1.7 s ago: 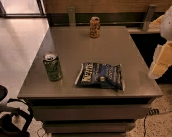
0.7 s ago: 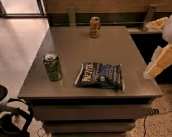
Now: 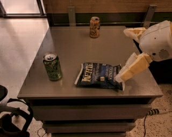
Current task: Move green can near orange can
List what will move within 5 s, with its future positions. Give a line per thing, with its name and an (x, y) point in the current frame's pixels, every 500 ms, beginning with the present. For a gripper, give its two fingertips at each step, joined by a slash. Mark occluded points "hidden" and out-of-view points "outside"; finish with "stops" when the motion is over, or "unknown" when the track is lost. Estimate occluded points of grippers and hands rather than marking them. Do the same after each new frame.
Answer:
robot gripper: (117, 79)/(125, 31) (101, 80)/(111, 34) (84, 81)/(97, 37) (81, 81)/(96, 38) (72, 81)/(88, 43) (64, 81)/(80, 46) (57, 80)/(73, 45) (51, 79)/(66, 44) (47, 74)/(59, 48) (46, 68)/(54, 53) (45, 67)/(53, 54)

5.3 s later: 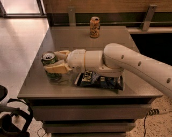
green can: (51, 66) (59, 60) (67, 54) (76, 48) (87, 42) (97, 38) (106, 35) (109, 30) (109, 30) (111, 28) (111, 28)
robot gripper: (45, 68)/(52, 54) (53, 61)/(61, 49) (62, 55)/(69, 44) (71, 49)/(78, 39) (82, 42)/(89, 33) (92, 38)/(99, 30) (102, 33)/(108, 27) (104, 29)/(111, 23) (105, 29)/(111, 22) (106, 27)/(112, 21) (106, 28)/(113, 22)

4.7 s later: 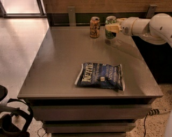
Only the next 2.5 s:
green can: (111, 28) (112, 29) (112, 30) (112, 30) (112, 30) (113, 31)
robot gripper: (106, 27)/(112, 21) (107, 28)/(113, 22) (107, 29)/(114, 24) (107, 29)/(113, 24) (104, 31)/(115, 22) (102, 32)/(116, 21)

